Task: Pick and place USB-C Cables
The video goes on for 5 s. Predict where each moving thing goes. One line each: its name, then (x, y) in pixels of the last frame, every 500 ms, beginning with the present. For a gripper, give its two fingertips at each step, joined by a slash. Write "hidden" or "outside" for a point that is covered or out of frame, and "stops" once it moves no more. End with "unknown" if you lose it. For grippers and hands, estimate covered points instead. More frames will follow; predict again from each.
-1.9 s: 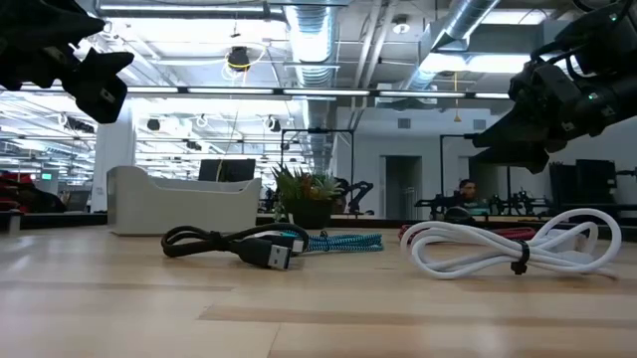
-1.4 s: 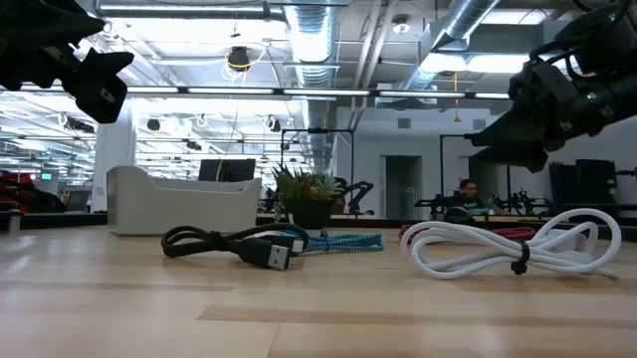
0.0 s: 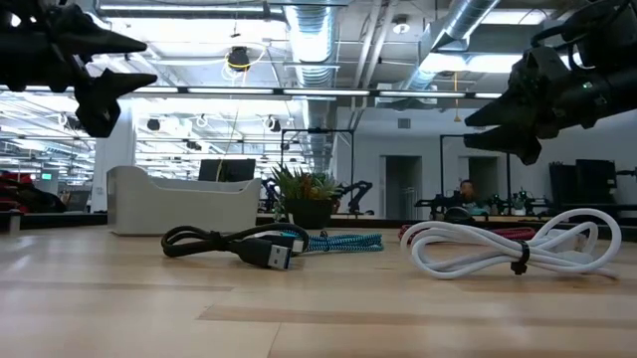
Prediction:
robot's left gripper: (154, 79)/(146, 53) (162, 68)/(160, 43) (177, 57)/(178, 34) (211, 52)/(213, 19) (224, 66)/(226, 31) (235, 65)/(230, 28) (246, 59)/(244, 20) (314, 81)/(321, 48) (344, 132)/(361, 108) (337, 204)/(358, 196) (331, 221)/(353, 220)
robot's right gripper: (464, 124)/(464, 146) (451, 60)/(451, 85) (452, 86)/(455, 100) (485, 138)/(475, 145) (490, 192)/(478, 189) (452, 132)/(447, 141) (434, 74)/(430, 93) (461, 65)/(451, 88) (489, 51)/(476, 79) (509, 38)/(496, 70) (510, 36)/(497, 67)

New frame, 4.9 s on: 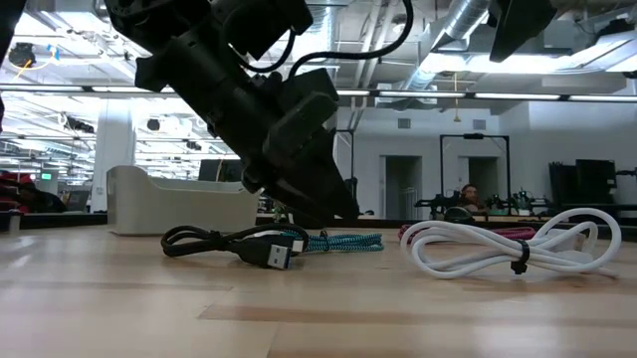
teal braided USB cable: (318, 243) (316, 242) (304, 240) (293, 226) (273, 165) (253, 103) (234, 51) (218, 37) (207, 23) (201, 17) (206, 20)
robot's left gripper: (333, 220)/(355, 218) (324, 238)/(343, 238) (324, 248)/(340, 248) (323, 251)/(324, 251) (343, 219)/(343, 219) (332, 111)/(332, 111) (281, 21)/(281, 21) (242, 31)/(242, 31) outside stops
robot's right gripper: (511, 36)/(498, 67) (500, 37)/(489, 67) (498, 33)/(487, 64) (494, 28)/(483, 61) (463, 30)/(459, 56) (443, 21)/(442, 47) outside/(390, 16) outside outside outside outside

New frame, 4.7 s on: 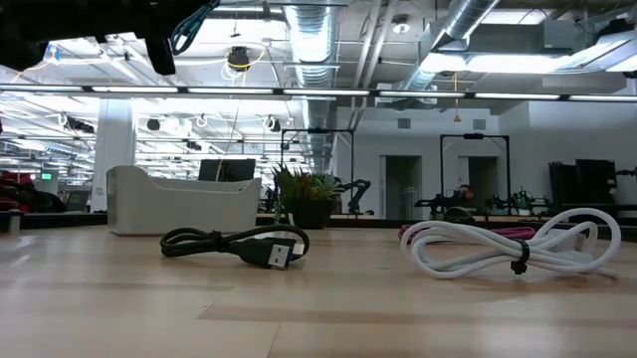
teal braided USB cable: (199, 17) (210, 22) (236, 38) (241, 30) (242, 18) (246, 15) (247, 17) (248, 17) (249, 23) (250, 33) (252, 43)
robot's left gripper: outside (231, 12)/(231, 12) (257, 27)/(257, 27) (257, 10)/(257, 10) (264, 2)/(264, 2) (267, 0)/(267, 0) (268, 2)/(268, 2) (267, 1)/(267, 1) (267, 3)/(267, 3) (268, 8)/(268, 8) (267, 37)/(269, 27)
robot's right gripper: outside (330, 9)/(335, 38) (280, 15)/(288, 43) outside/(281, 17) outside/(282, 10) outside/(282, 8) outside outside outside/(262, 1) outside (261, 1)/(261, 1)

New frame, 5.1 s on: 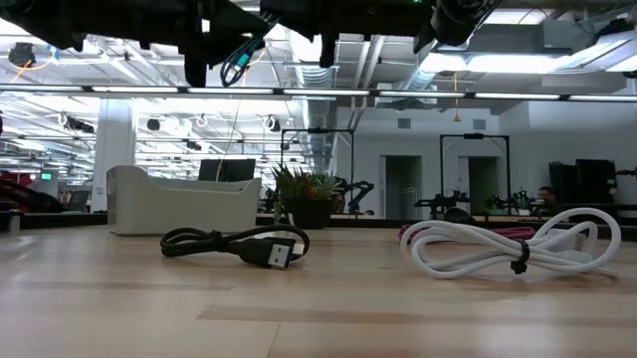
teal braided USB cable: (253, 44) (268, 68) (298, 63) (263, 98) (219, 136) (209, 165) (199, 174) (188, 170) (176, 163) (165, 156) (162, 150)
robot's left gripper: (266, 45)/(269, 31) (259, 74)/(267, 54) (234, 33)/(244, 22) (180, 27)/(190, 16) (160, 44)/(172, 35) (158, 44)/(170, 36) (157, 44)/(170, 37) (157, 44)/(170, 37) (155, 49)/(167, 42) (152, 51)/(163, 44) (144, 64)/(156, 57)
robot's right gripper: (261, 7)/(261, 7) (271, 33)/(271, 33) (307, 15)/(307, 15) (258, 64)/(258, 64) (194, 103)/(195, 103) (181, 152)/(181, 152) (171, 151)/(171, 151) (162, 134)/(163, 134) (159, 120)/(160, 120) (156, 115)/(156, 116) (158, 120)/(158, 121)

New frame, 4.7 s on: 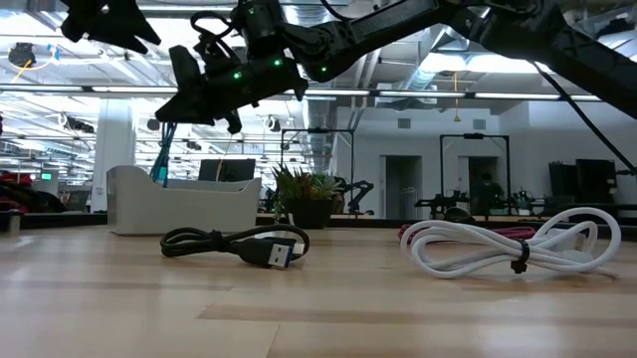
teal braided USB cable: (164, 153) (160, 147) (166, 157) (180, 165) (193, 176) (201, 186) (204, 195) (199, 199) hidden hidden hidden
light gray organizer bin: (184, 203) (184, 203) (184, 203) (184, 203) (184, 203) (188, 203) (193, 203) (199, 203) stops
robot's left gripper: (149, 54)/(160, 47) (145, 68)/(157, 60) (147, 64)/(159, 57) (147, 64)/(160, 56) (147, 64)/(159, 56) (146, 64)/(159, 56) (146, 64)/(159, 56) (144, 66)/(157, 58) (142, 68)/(155, 61) (144, 70)/(156, 62) (149, 72)/(161, 62)
robot's right gripper: (155, 113)/(156, 113) (158, 113)/(159, 114) (155, 110)/(155, 111) (158, 134)/(158, 134) (166, 142)/(166, 142) (174, 169)/(175, 168) (184, 181)/(188, 178) (165, 169)/(181, 162) (227, 64)/(235, 68) (409, 44)/(407, 54) (496, 84)/(490, 98)

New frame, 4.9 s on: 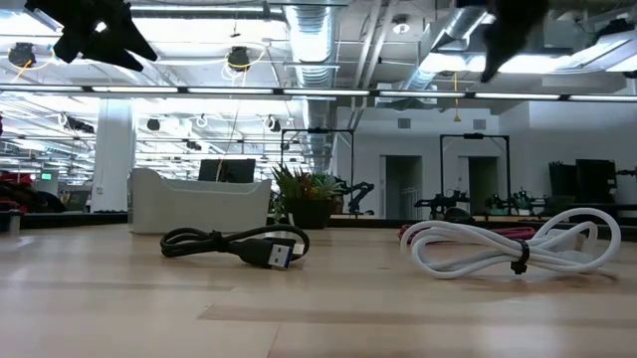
robot's left gripper: (144, 70)/(157, 62) (189, 79)/(194, 61) (228, 30)/outside (226, 35)/outside (203, 53)/(180, 12) (206, 42)/outside (209, 45)/outside (205, 66)/(192, 23) (208, 142)/(190, 115) (203, 228)/(173, 223) (189, 259)/(166, 263)
robot's right gripper: (490, 72)/(485, 85) (504, 119)/(495, 130) (500, 137)/(488, 145) (491, 132)/(481, 142) (473, 119)/(465, 132) (468, 110)/(461, 126) (459, 91)/(446, 110) (440, 74)/(430, 96) (436, 67)/(426, 91) (434, 66)/(426, 91) (428, 58)/(422, 85)

